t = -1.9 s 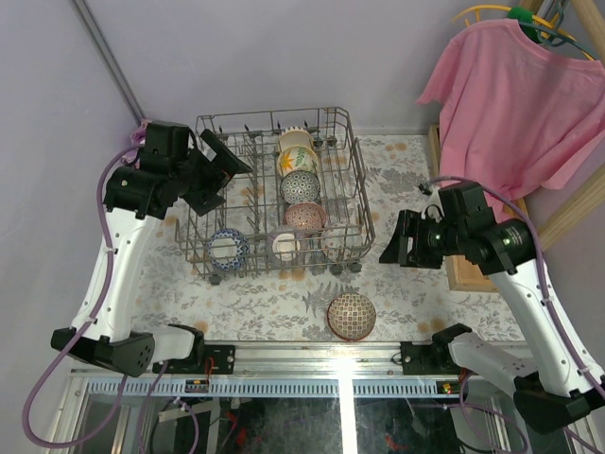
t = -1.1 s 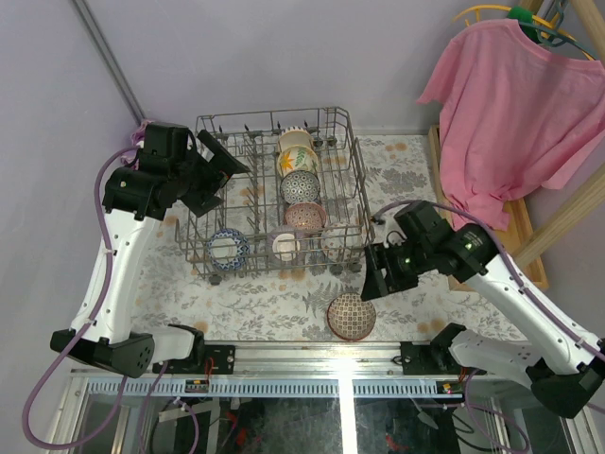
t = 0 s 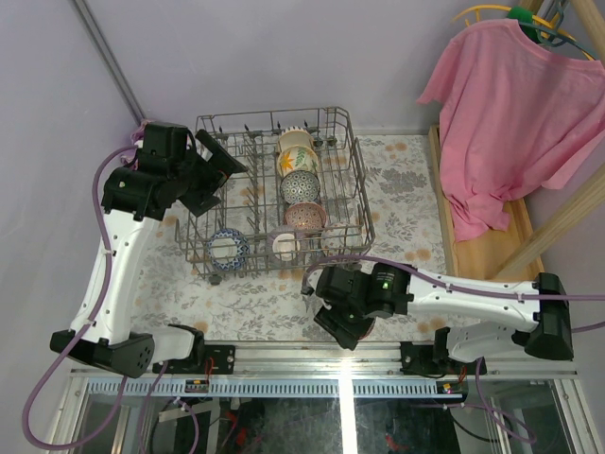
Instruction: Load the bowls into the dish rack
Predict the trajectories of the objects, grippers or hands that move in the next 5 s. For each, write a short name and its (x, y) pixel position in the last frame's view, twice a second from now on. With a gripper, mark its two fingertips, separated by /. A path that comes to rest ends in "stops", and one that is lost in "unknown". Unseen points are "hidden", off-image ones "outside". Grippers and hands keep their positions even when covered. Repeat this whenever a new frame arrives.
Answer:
brown lattice-patterned bowl: (352, 316) (352, 316) (352, 316) (352, 316) (352, 316) (352, 316) (352, 316) (343, 310) (316, 253) (290, 205) (286, 196)
robot's left gripper: (219, 198)/(242, 169) (216, 198)/(239, 168) (215, 197)/(238, 167) (215, 197)/(238, 167) (215, 197)/(238, 168) (215, 198)/(238, 168) (215, 198)/(238, 168) (215, 198)/(238, 168) (215, 207)/(238, 177) (188, 182)/(210, 150) (169, 195)/(192, 167)
robot's right gripper: (341, 346)/(352, 328) (341, 351)/(351, 333) (344, 349)/(350, 336) (340, 338)/(342, 333) (334, 336)/(341, 320) (340, 346)/(345, 335) (342, 337)/(342, 337) (329, 326)/(329, 325) (310, 271)/(311, 270) (279, 206)/(279, 206) (277, 195)/(277, 195)

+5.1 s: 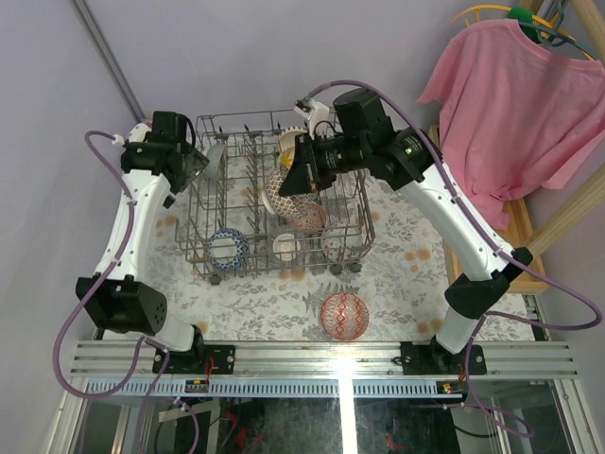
brown lattice-patterned bowl: (285, 194) (267, 163) (244, 146) (241, 142) (245, 140) (248, 138) (246, 152) (242, 167) (233, 181) (233, 188) (235, 189)
wire dish rack: (276, 194) (276, 194) (276, 194) (280, 194) (290, 195) (300, 196) (306, 196) stops
robot's left gripper: (172, 197)/(194, 171) (178, 204)/(196, 185) (181, 204)/(197, 190) (174, 212)/(190, 199) (194, 209)/(195, 209) (217, 216)/(218, 216) (224, 212)/(237, 205) (207, 196)/(223, 184) (199, 189)/(215, 175) stops
robot's right gripper: (280, 191)/(280, 191) (261, 149)/(262, 149) (241, 137)/(241, 137) (241, 132)/(241, 132) (251, 122)/(251, 122) (250, 126)/(251, 126) (247, 143)/(247, 143) (246, 157)/(246, 157) (233, 173)/(234, 173) (234, 179)/(234, 179) (239, 178)/(239, 178)

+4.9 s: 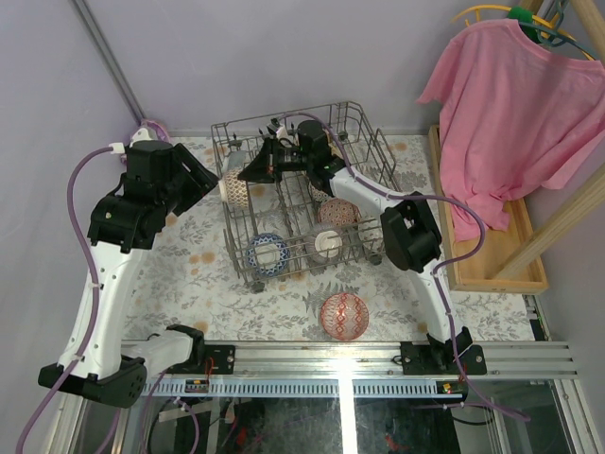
robot's left gripper: (195, 192)/(211, 177) (196, 188)/(212, 174) (197, 187)/(213, 173) (197, 187)/(214, 173) (198, 187)/(214, 173) (199, 187)/(216, 173) (199, 187)/(216, 173) (199, 187)/(218, 171) (203, 187)/(224, 170) (207, 191)/(234, 169) (207, 205)/(233, 181)
robot's right gripper: (238, 178)/(238, 178) (244, 175)/(244, 175) (244, 174)/(244, 175) (242, 180)/(242, 180) (242, 182)/(242, 183) (241, 180)/(244, 183) (241, 176)/(250, 182) (247, 168)/(257, 175) (258, 133)/(269, 139) (304, 163)/(317, 163) (349, 231)/(370, 227)

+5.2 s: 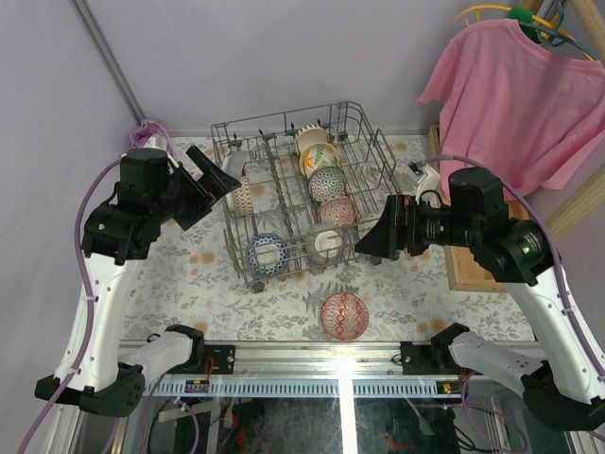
red and white patterned bowl: (344, 316) (344, 316) (344, 316) (344, 316) (344, 316) (344, 316) (344, 316) hidden (372, 250) (384, 247) (384, 243)
robot's left gripper: (210, 207)/(235, 183) (212, 212)/(236, 187) (215, 212)/(238, 187) (217, 216)/(240, 191) (218, 215)/(242, 190) (216, 212)/(241, 188) (216, 213)/(241, 188) (242, 209)/(271, 189) (254, 218)/(279, 208) (246, 246)/(273, 241) (243, 255)/(269, 251)
robot's right gripper: (355, 245)/(378, 242) (361, 254)/(388, 256) (367, 287)/(394, 286) (361, 317)/(385, 307) (334, 344)/(354, 323) (329, 346)/(341, 331) (332, 332)/(333, 331) (331, 319)/(331, 319) (338, 279)/(339, 279) (370, 272)/(371, 272) (358, 265)/(359, 265)

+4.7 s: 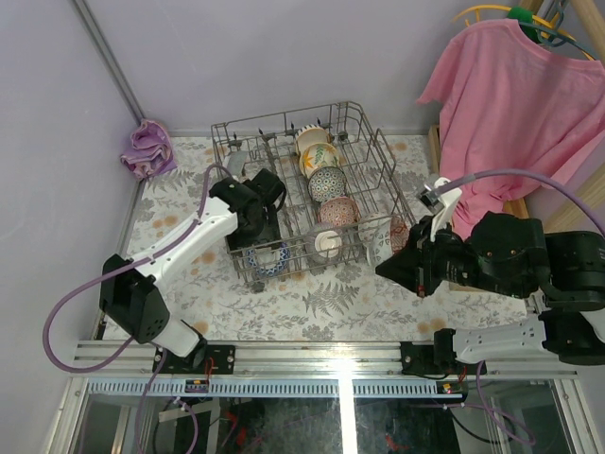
red and white patterned bowl: (391, 245) (378, 242) (390, 241) (381, 241) (366, 241) (347, 242) (312, 227) (278, 193) (258, 203) (251, 218) (247, 220)
robot's left gripper: (244, 253)/(270, 249) (250, 257)/(275, 253) (267, 255)/(290, 251) (264, 256)/(290, 252) (275, 239)/(306, 231) (268, 246)/(301, 236) (253, 231)/(286, 216) (222, 214)/(248, 193) (219, 212)/(244, 189) (219, 212)/(245, 189) (226, 209)/(254, 187)
robot's right gripper: (372, 267)/(372, 267) (358, 265)/(358, 265) (373, 261)/(373, 261) (354, 259)/(354, 259) (328, 261)/(328, 260) (331, 269)/(331, 268) (310, 232)/(310, 232) (267, 169)/(267, 169) (251, 203)/(251, 203) (241, 216)/(241, 216) (239, 214)/(239, 215)

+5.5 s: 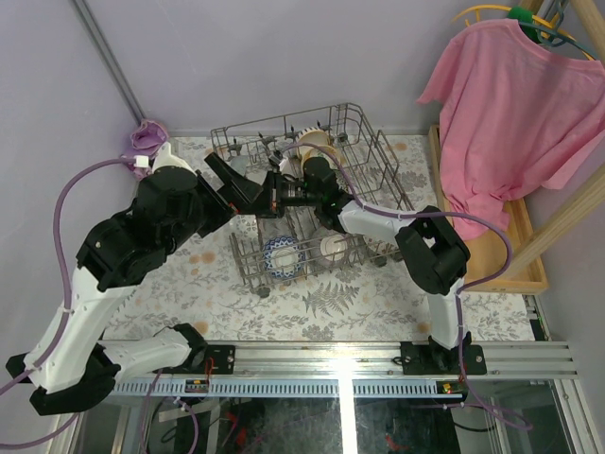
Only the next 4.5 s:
red and white patterned bowl: (244, 219) (246, 220) (249, 223) (250, 226) (251, 230) (255, 234) (257, 236) (260, 241) (261, 246) (260, 252)
wire dish rack: (312, 200) (315, 202) (316, 203) (317, 206) (318, 208) (322, 213) stops
robot's left gripper: (228, 208)/(255, 186) (228, 213)/(255, 190) (230, 219)/(258, 196) (237, 217)/(266, 195) (230, 220)/(258, 197) (231, 220)/(259, 197) (232, 219)/(261, 197) (230, 222)/(259, 201) stops
robot's right gripper: (239, 213)/(239, 213) (240, 216)/(240, 216) (241, 220)/(241, 220) (243, 225)/(243, 225) (245, 228)/(245, 228) (252, 230)/(252, 230) (254, 229)/(254, 229) (257, 232)/(257, 232) (256, 242)/(256, 242) (254, 249)/(254, 249)

